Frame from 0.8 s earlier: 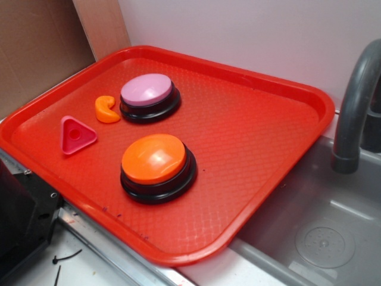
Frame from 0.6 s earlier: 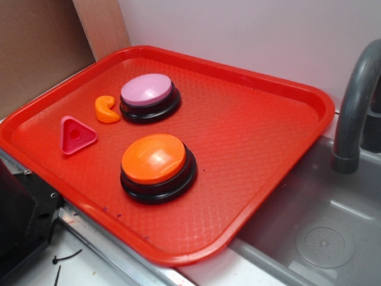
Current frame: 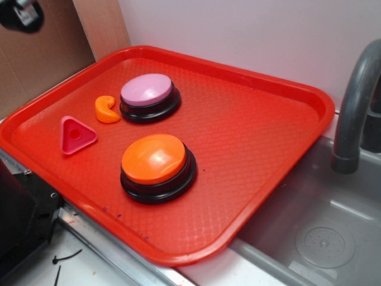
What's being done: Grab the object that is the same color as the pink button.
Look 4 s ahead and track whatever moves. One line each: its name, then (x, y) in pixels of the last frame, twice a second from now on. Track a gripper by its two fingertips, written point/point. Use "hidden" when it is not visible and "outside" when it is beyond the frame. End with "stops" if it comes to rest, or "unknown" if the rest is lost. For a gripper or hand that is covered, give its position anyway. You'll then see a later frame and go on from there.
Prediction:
pink triangular toy: (76, 135) (76, 135) (76, 135) (76, 135) (76, 135) (78, 133) (77, 121) (74, 67) (69, 0)
robot's right gripper: (2, 20)/(37, 27) (28, 66)/(68, 80) (29, 92)/(68, 107) (54, 119)/(89, 134) (63, 131)/(98, 143) (66, 134)/(92, 142) (69, 132)/(84, 136) (68, 76)/(82, 81) (68, 9)/(82, 11)

